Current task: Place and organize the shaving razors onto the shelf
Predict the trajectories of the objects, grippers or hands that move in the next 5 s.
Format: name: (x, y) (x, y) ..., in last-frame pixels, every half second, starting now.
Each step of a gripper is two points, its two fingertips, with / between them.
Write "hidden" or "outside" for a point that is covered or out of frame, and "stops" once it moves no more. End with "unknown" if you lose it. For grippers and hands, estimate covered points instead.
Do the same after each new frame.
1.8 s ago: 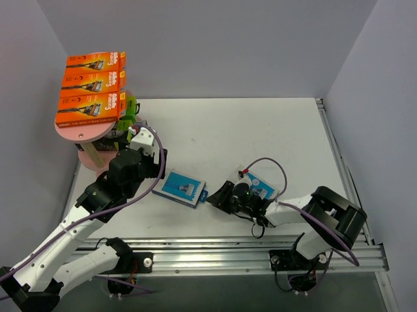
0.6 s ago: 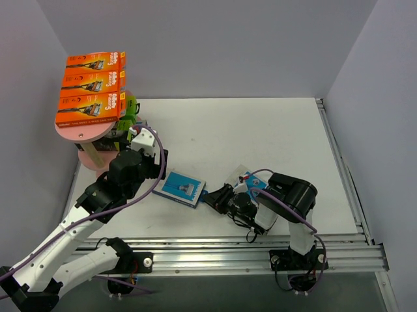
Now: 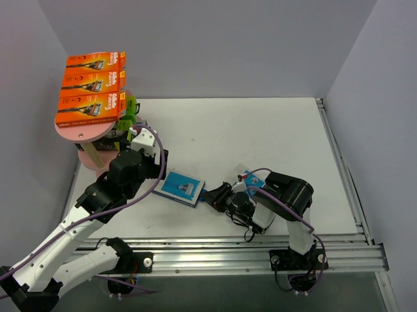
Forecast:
blue razor box: (180, 188) (179, 187) (176, 186) (171, 178) (167, 172) (166, 168) (172, 163) (172, 163) (167, 163) (159, 161) (151, 161)
robot's left gripper: (139, 152)/(164, 159) (139, 152)/(165, 159) (136, 152)/(162, 158) (124, 155)/(151, 159) (124, 158)/(150, 162) (120, 159)/(147, 162) (120, 159)/(148, 162) (119, 159)/(146, 162) stops
robot's right gripper: (202, 195)/(203, 197) (202, 196)/(202, 196) (199, 194)/(199, 194) (185, 180)/(185, 180) (185, 169)/(185, 169) (183, 168)/(183, 168) (184, 159)/(184, 159) (181, 157)/(181, 157) (176, 155)/(176, 155) (165, 154)/(165, 154) (155, 153)/(155, 153)

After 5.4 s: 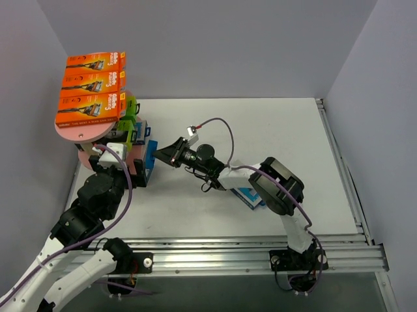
blue razor box: (147, 162) (144, 161) (143, 161) (141, 161) (140, 162) (139, 162) (139, 162) (139, 161) (138, 160) (136, 157) (137, 160)
robot's right gripper: (152, 153)/(152, 153) (147, 152)/(147, 152) (146, 153)/(146, 153) (145, 153)/(145, 153) (143, 154)/(143, 154) (143, 154)/(143, 154) (143, 154)/(143, 154) (143, 154)/(143, 154) (143, 152)/(143, 152) (138, 149)/(138, 149) (138, 154)/(138, 154)

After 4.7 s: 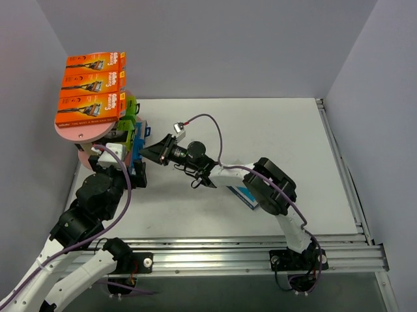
blue razor box: (136, 159) (138, 162) (142, 165) (146, 169) (149, 171) (152, 164) (148, 159) (138, 159) (134, 158) (132, 157) (130, 156)
robot's right gripper: (138, 152)/(138, 152) (141, 155)/(141, 155) (155, 157)/(155, 157) (164, 166)/(164, 166) (170, 172)/(170, 172) (173, 162)/(173, 162) (167, 156)/(167, 156) (158, 155)/(158, 155) (152, 155)/(152, 155) stops

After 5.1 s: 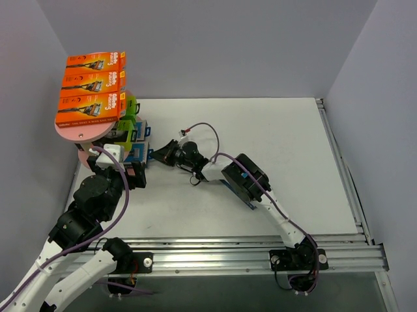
robot's right gripper: (149, 155)/(149, 155) (147, 154)/(147, 154) (145, 152)/(145, 152) (145, 152)/(145, 152) (145, 151)/(146, 152) (147, 152)/(149, 154) (161, 150)/(163, 154) (193, 133)/(197, 137) (233, 149)/(245, 157) (256, 180)/(262, 185) (260, 189)/(267, 196)

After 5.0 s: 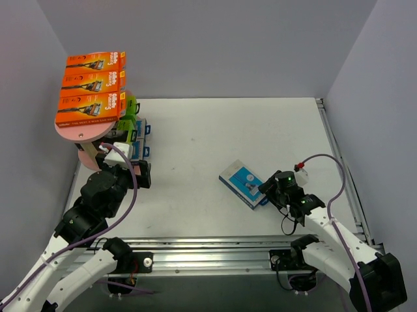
blue razor box with white dot: (246, 185) (237, 176) (206, 159) (203, 157) stops
robot's right gripper: (260, 188)/(267, 195) (251, 184)/(258, 191) (222, 164)/(230, 168) (221, 157)/(231, 161) (226, 172)/(231, 176) (225, 168)/(228, 172) (227, 167)/(228, 170) (225, 167)/(226, 169) (224, 166)/(225, 167) (224, 165)/(224, 166) (222, 165)/(222, 165)

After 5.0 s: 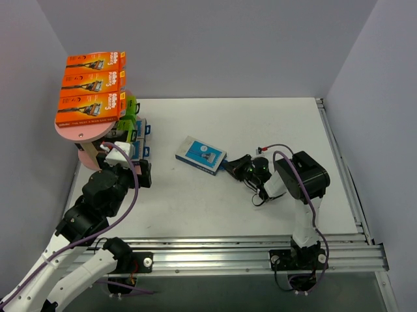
blue razor box with white dot: (201, 155) (194, 154) (183, 148) (182, 147) (180, 147) (180, 145) (181, 142) (179, 138) (170, 131) (161, 133) (152, 135)
robot's right gripper: (222, 165)/(222, 165) (216, 162)/(216, 162) (202, 148)/(202, 148) (200, 144)/(200, 144) (198, 145)/(198, 145) (196, 139)/(196, 139) (194, 132)/(194, 132) (191, 125)/(191, 125) (181, 120)/(181, 120) (169, 119)/(169, 119) (160, 121)/(160, 121)

